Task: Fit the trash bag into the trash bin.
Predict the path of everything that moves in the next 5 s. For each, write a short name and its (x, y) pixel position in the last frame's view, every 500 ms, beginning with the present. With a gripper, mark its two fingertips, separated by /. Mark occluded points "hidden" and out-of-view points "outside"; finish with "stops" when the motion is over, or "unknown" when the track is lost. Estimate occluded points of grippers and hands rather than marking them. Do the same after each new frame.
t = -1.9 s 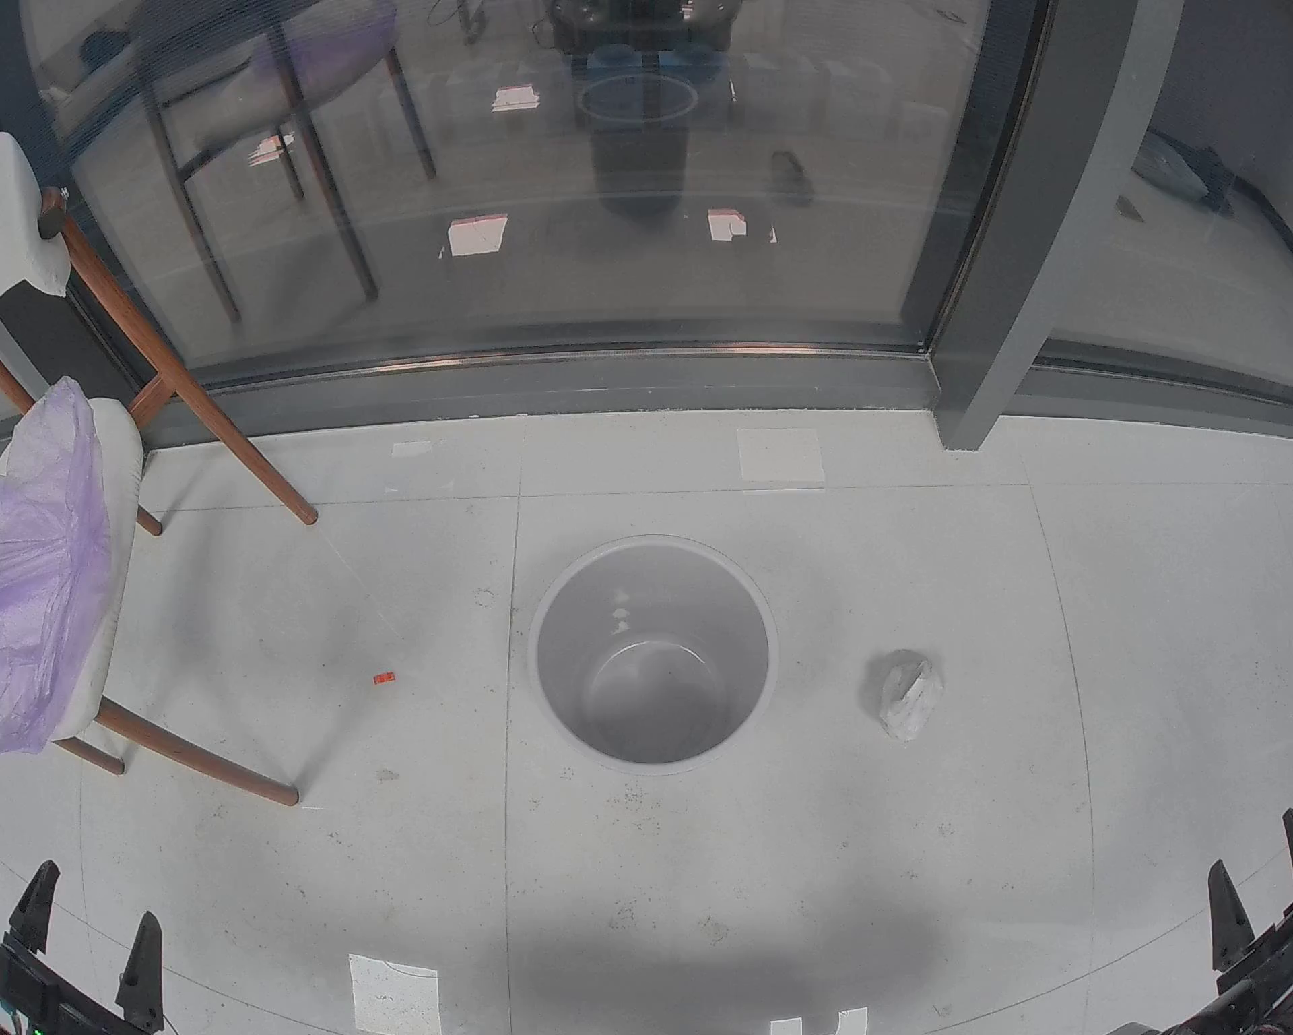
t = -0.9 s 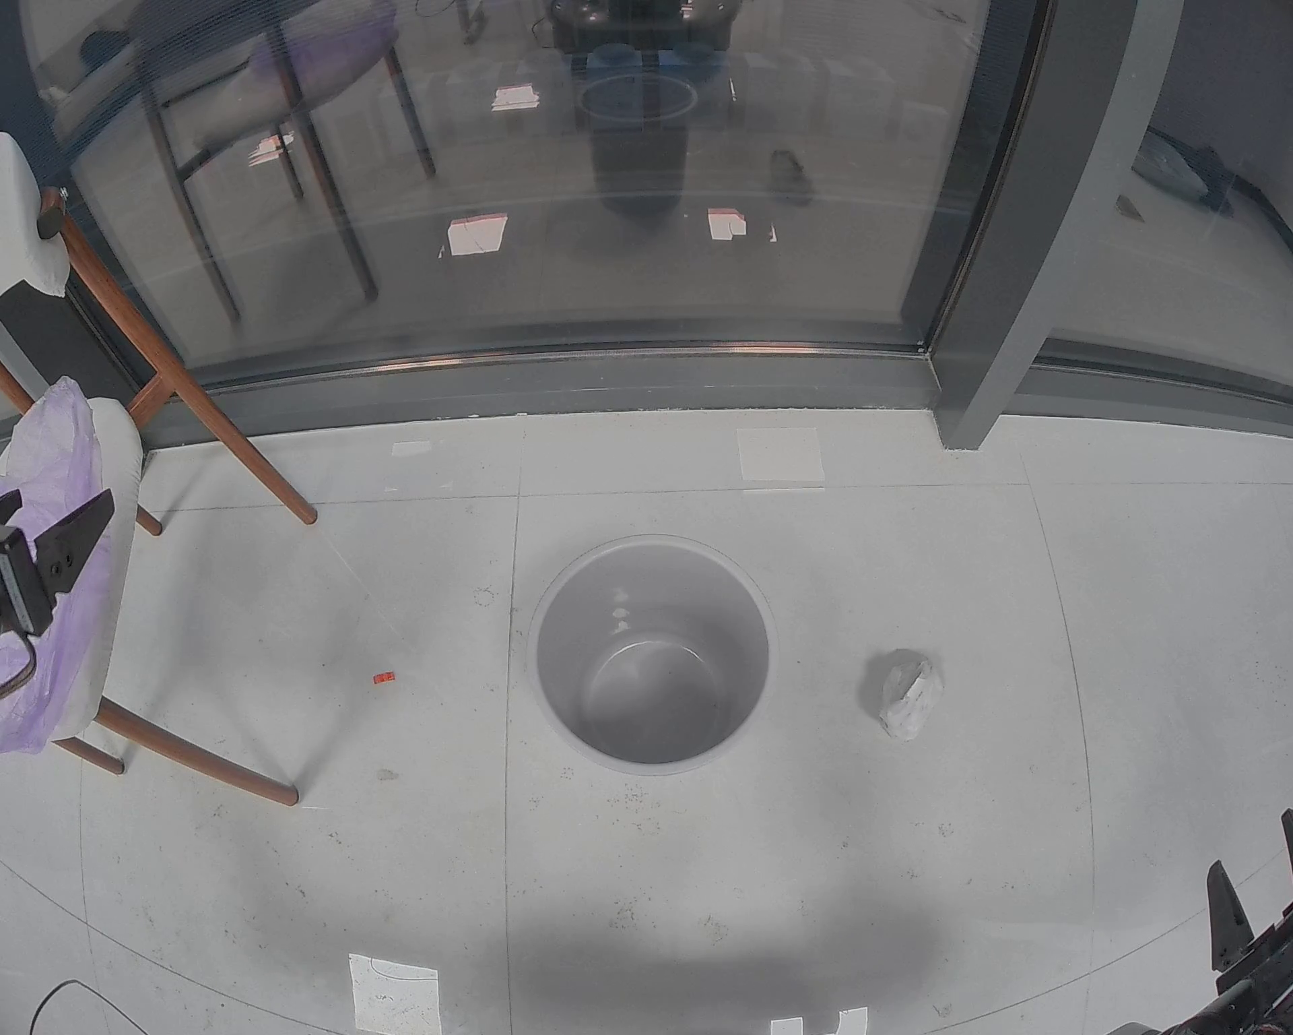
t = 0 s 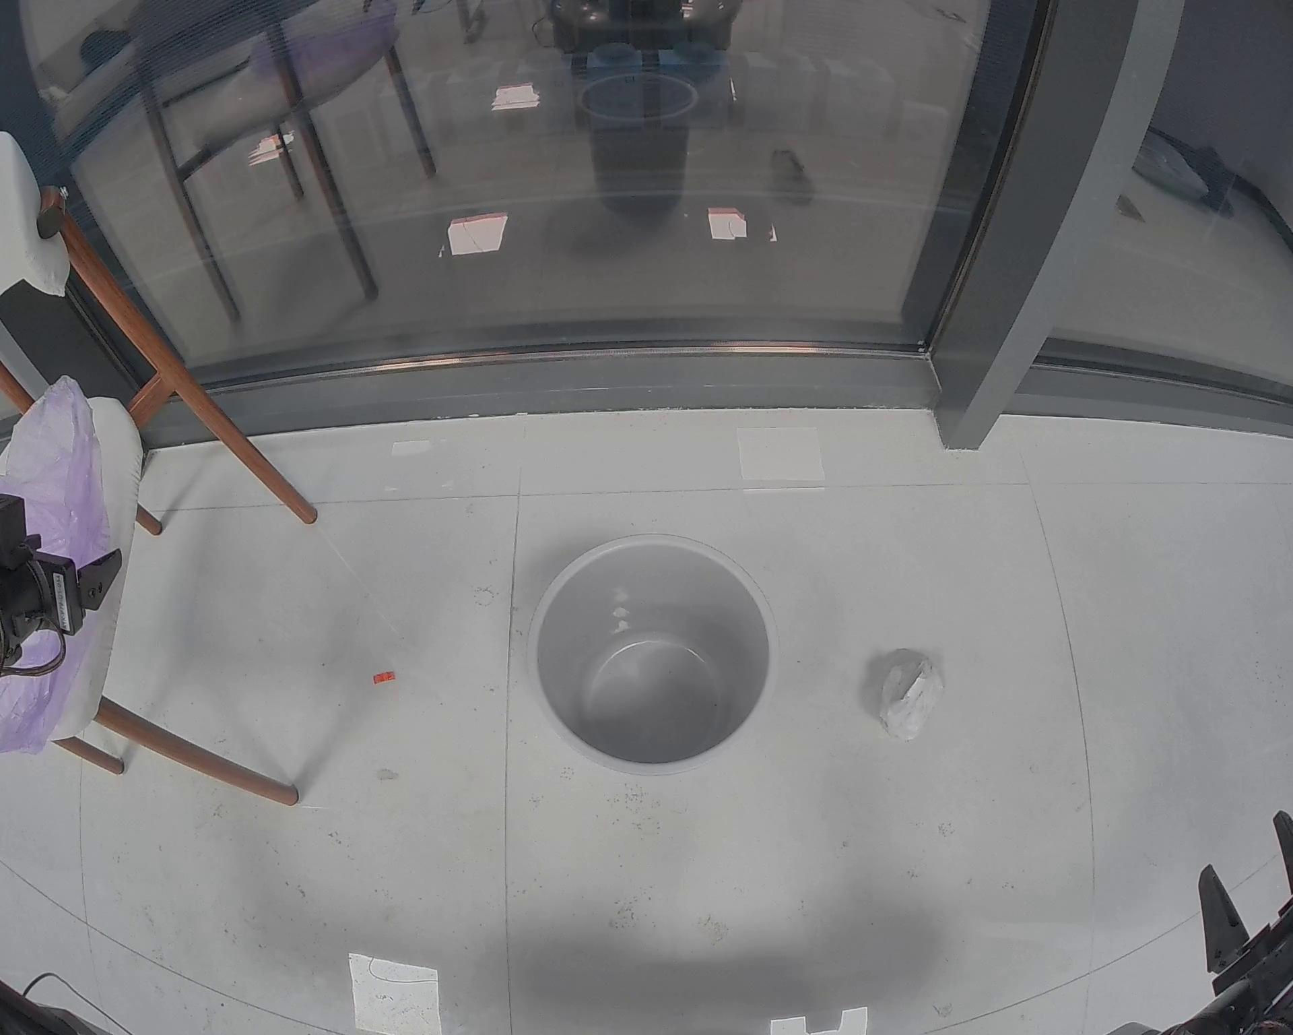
purple plastic trash bag: (40, 574) (40, 574) (61, 570) (253, 537) (446, 504) (585, 525) (630, 562) (674, 599) (753, 606) (733, 623) (703, 623)
robot's left gripper: (40, 544)/(116, 558) (54, 559)/(128, 573) (107, 572)/(111, 572) (230, 499)/(233, 499) (515, 407)/(520, 408) (658, 507)/(664, 508) (744, 523)/(751, 525) (773, 579)/(780, 582) (865, 613)/(872, 616) (749, 609)/(755, 613) (725, 563)/(729, 569)
robot's right gripper: (1208, 868)/(1277, 820) (1207, 868)/(1275, 821) (1208, 867)/(1277, 821) (1214, 867)/(1283, 819) (1213, 869)/(1281, 819) (1209, 872)/(1278, 820) (1204, 875)/(1273, 822) (1204, 873)/(1273, 822) (1210, 871)/(1278, 821) (1214, 868)/(1282, 819) (1268, 760)/outside

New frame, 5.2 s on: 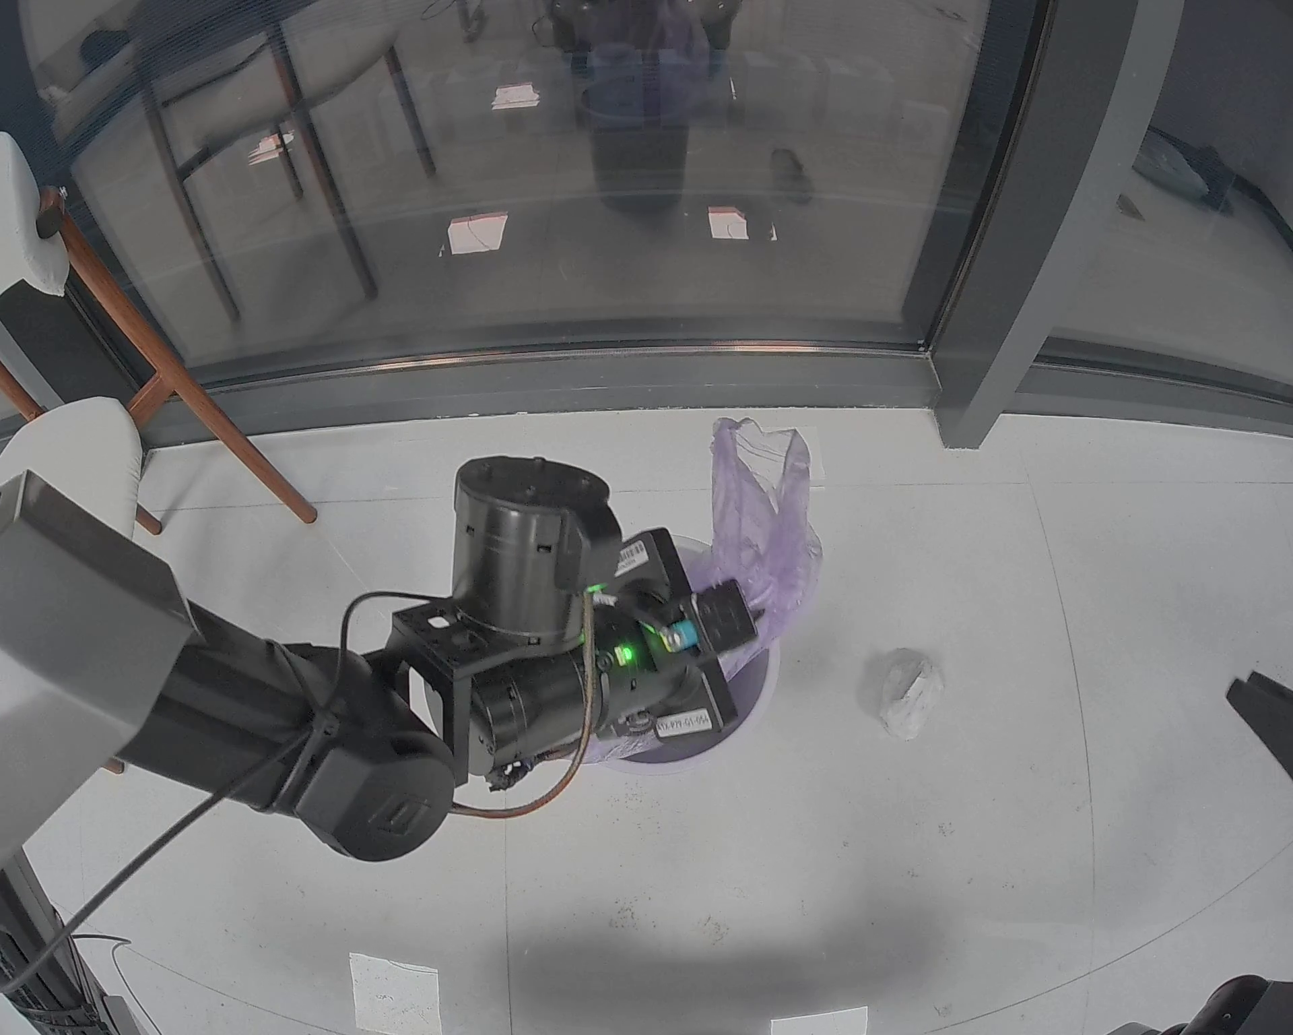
purple plastic trash bag: (707, 615) (732, 639) (714, 652) (703, 649) (702, 639) (701, 629) (702, 631) (703, 635) stops
robot's left gripper: (752, 601)/(754, 608) (743, 699)/(745, 706) (712, 729)/(713, 736) (700, 717)/(702, 723) (713, 679)/(716, 685) (613, 594)/(703, 702) (596, 644)/(707, 716) (620, 640)/(739, 686) (655, 628)/(708, 644) (643, 592)/(648, 592) (560, 546)/(565, 545)
robot's right gripper: (1233, 687)/(1253, 682) (942, 531)/(1011, 599) (771, 545)/(856, 615) (763, 595)/(818, 634) (761, 576)/(765, 579) (781, 560)/(785, 561) (782, 580)/(787, 581) (790, 582)/(795, 583) (788, 576)/(792, 577) (824, 626)/(828, 626) (849, 662)/(853, 662)

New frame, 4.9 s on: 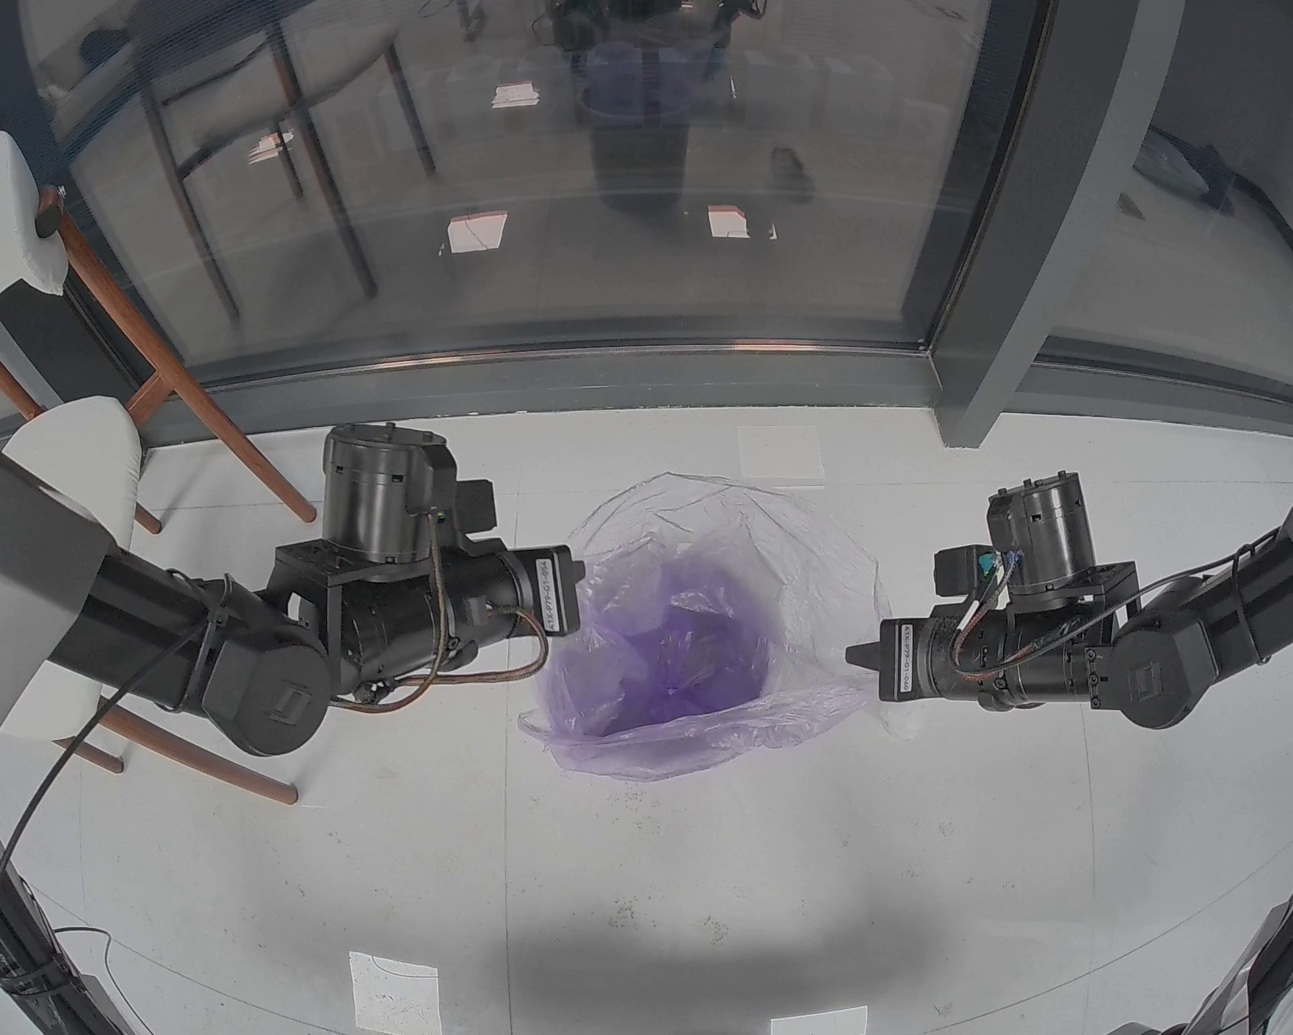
purple plastic trash bag: (703, 635) (665, 661) (642, 669) (631, 683) (637, 682) (648, 663) (655, 616) stops
robot's left gripper: (574, 572)/(579, 572) (504, 614)/(509, 614) (459, 611)/(464, 612) (378, 572)/(382, 572) (435, 629)/(440, 631) (457, 596)/(461, 597) (477, 523)/(481, 523) (478, 547)/(482, 548) (486, 552)/(490, 553) (506, 529)/(511, 529) (505, 517)/(509, 516)
robot's right gripper: (850, 658)/(854, 658) (813, 682)/(817, 682) (803, 697)/(807, 696) (834, 673)/(838, 673) (823, 692)/(826, 691) (815, 636)/(818, 635) (816, 545)/(819, 544) (814, 540)/(817, 540) (791, 512)/(855, 522) (770, 585)/(844, 605) (730, 588)/(809, 605)

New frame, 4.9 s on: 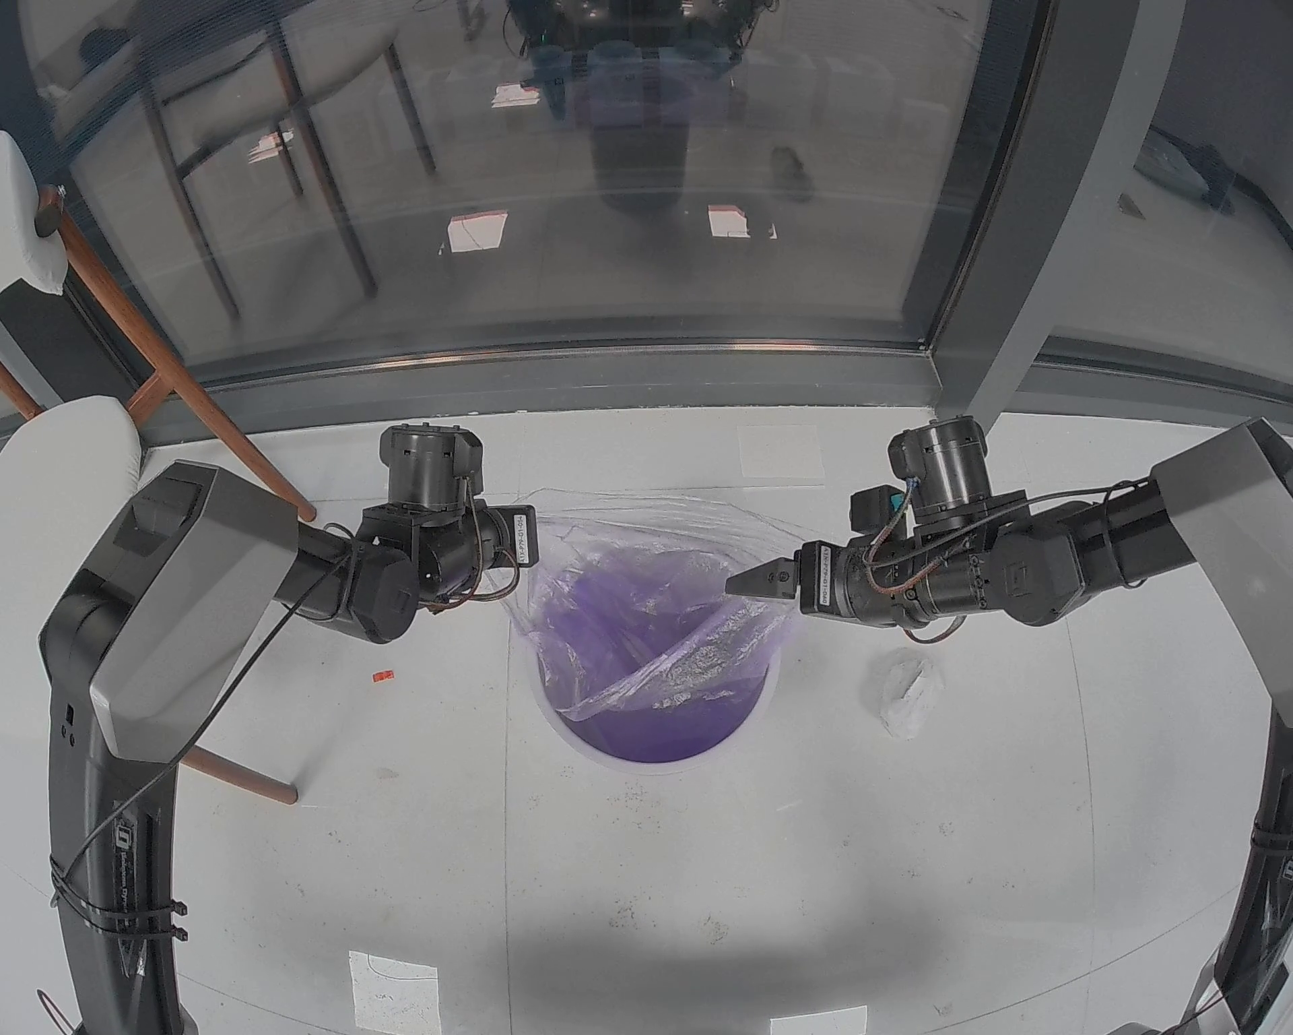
purple plastic trash bag: (655, 619) (653, 617) (651, 617) (646, 619) (644, 619) (644, 619) (647, 619) (649, 624) (649, 652) (640, 688) (629, 692)
robot's left gripper: (506, 522)/(511, 522) (493, 503)/(531, 499) (461, 510)/(544, 489) (458, 556)/(543, 527) (529, 692)/(604, 624) (573, 698)/(643, 624) (569, 640)/(603, 588) (587, 636)/(589, 632) (544, 703)/(548, 700) (523, 784)/(527, 782) (499, 787)/(504, 785)
robot's right gripper: (732, 589)/(811, 605) (726, 578)/(807, 595) (724, 582)/(800, 596) (757, 575)/(760, 576) (759, 566)/(762, 567) (753, 563)/(757, 564) (758, 560)/(762, 560) (769, 569)/(773, 570) (806, 693)/(810, 693) (792, 747)/(796, 747) (785, 741)/(790, 740)

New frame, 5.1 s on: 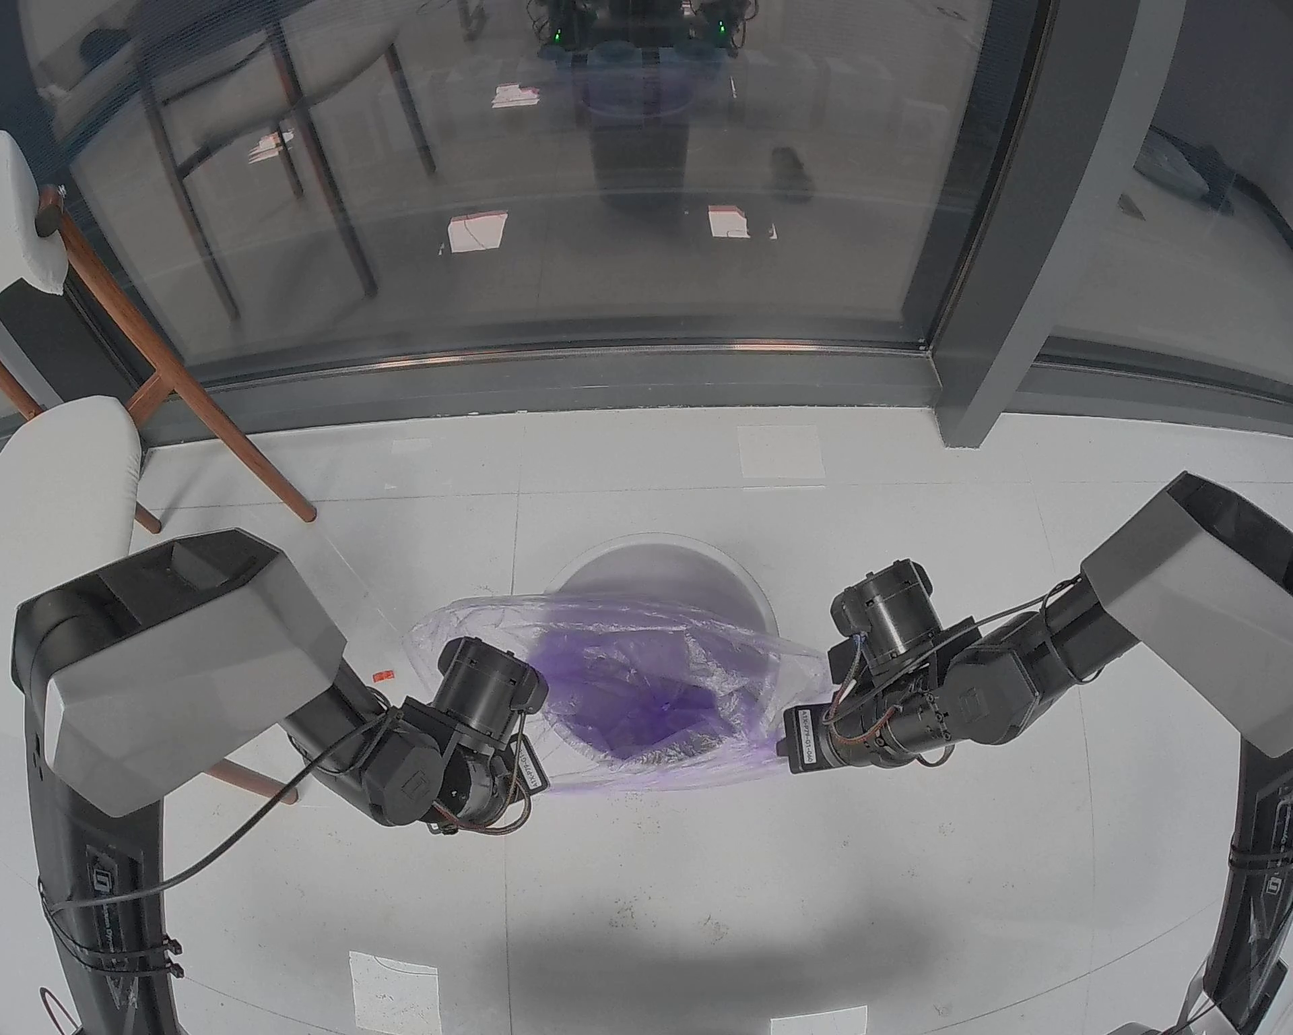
purple plastic trash bag: (626, 691) (629, 687) (632, 682) (634, 679) (634, 679) (634, 679) (634, 679) (634, 681) (638, 687) (647, 723) (652, 737)
gray round trash bin: (653, 655) (653, 655) (653, 655) (653, 655) (653, 655) (653, 655) (653, 655) (653, 655) (655, 679) (655, 718) (655, 735)
robot's left gripper: (499, 790)/(504, 788) (508, 790)/(526, 783) (483, 774)/(577, 726) (548, 611)/(641, 549) (585, 369)/(613, 255) (568, 453)/(619, 374) (543, 541)/(628, 537) (541, 528)/(626, 529) (533, 515)/(618, 511) (547, 586)/(640, 603) (539, 642)/(626, 663)
robot's right gripper: (783, 751)/(801, 749) (771, 759)/(862, 750) (788, 687)/(877, 697) (780, 543)/(861, 572) (767, 550)/(847, 566) (749, 573)/(826, 573) (712, 590)/(786, 582) (749, 583)/(752, 583) (756, 565)/(760, 564) (758, 586)/(762, 586) (758, 617)/(761, 617)

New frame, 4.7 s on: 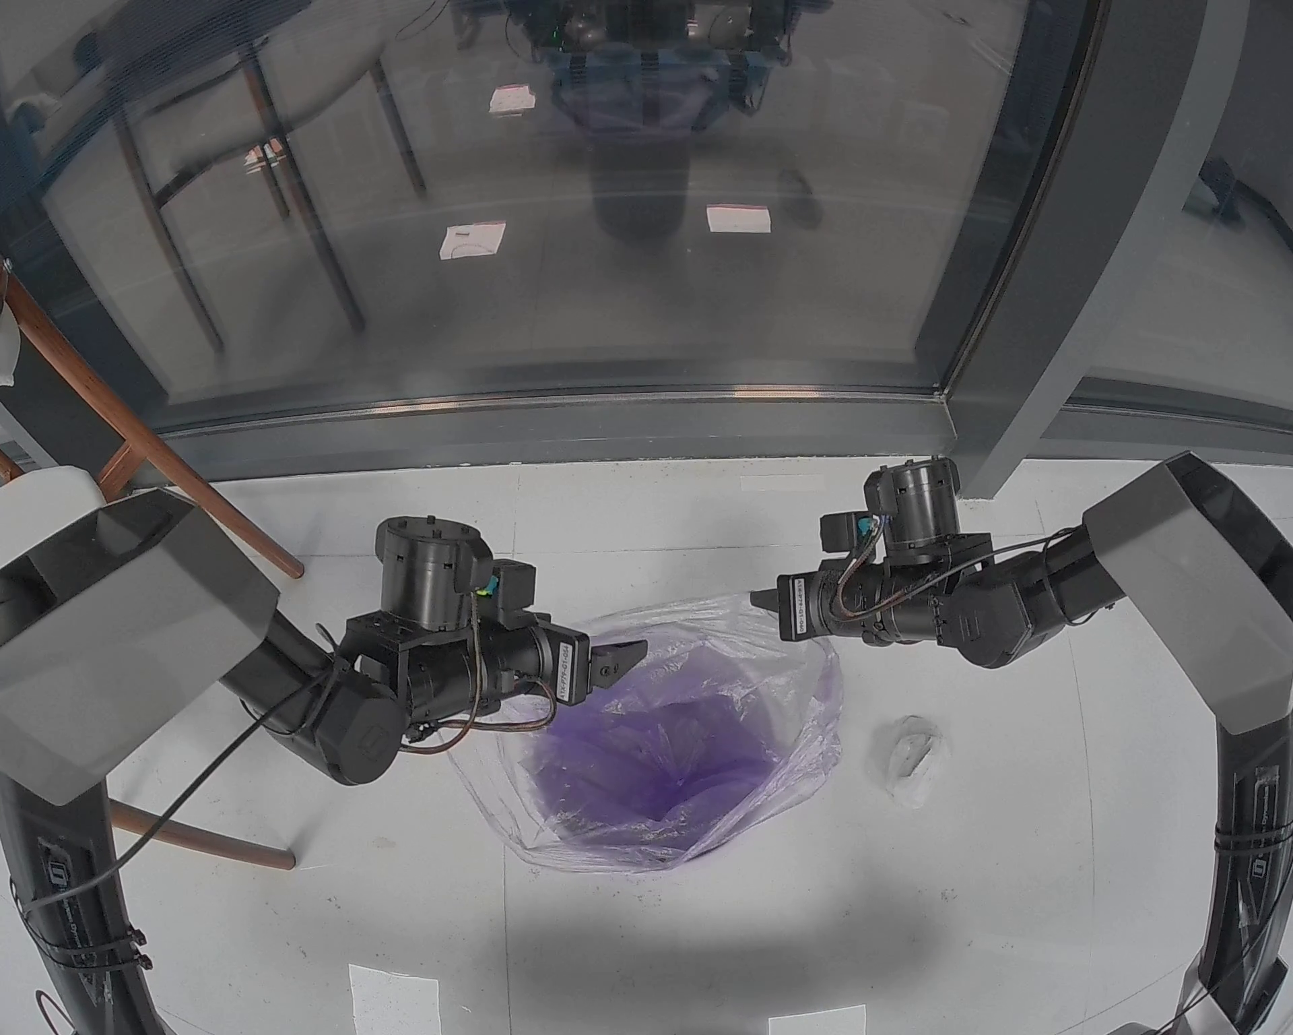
purple plastic trash bag: (651, 738) (653, 737) (655, 735) (657, 734) (657, 733) (654, 729) (651, 727) (648, 724) (643, 717) (647, 707) (689, 698)
gray round trash bin: (655, 734) (655, 735) (656, 737) (657, 738) (657, 737) (657, 735) (657, 734) (655, 731) (659, 706) (680, 676) (739, 688)
robot's left gripper: (549, 624)/(639, 648) (529, 650)/(615, 662) (541, 634)/(628, 630) (525, 664)/(615, 661) (531, 683)/(623, 662) (537, 646)/(623, 621) (506, 610)/(594, 647) (503, 616)/(582, 657) (516, 611)/(581, 643) (553, 630)/(556, 631) (578, 628)/(581, 629)
robot's right gripper: (755, 602)/(758, 601) (755, 613)/(764, 612) (750, 604)/(818, 619) (806, 703)/(880, 715) (742, 779)/(830, 785) (724, 777)/(813, 784) (720, 784)/(810, 790) (723, 798)/(799, 801) (756, 807)/(761, 807) (772, 830)/(777, 830) (800, 768)/(804, 768)

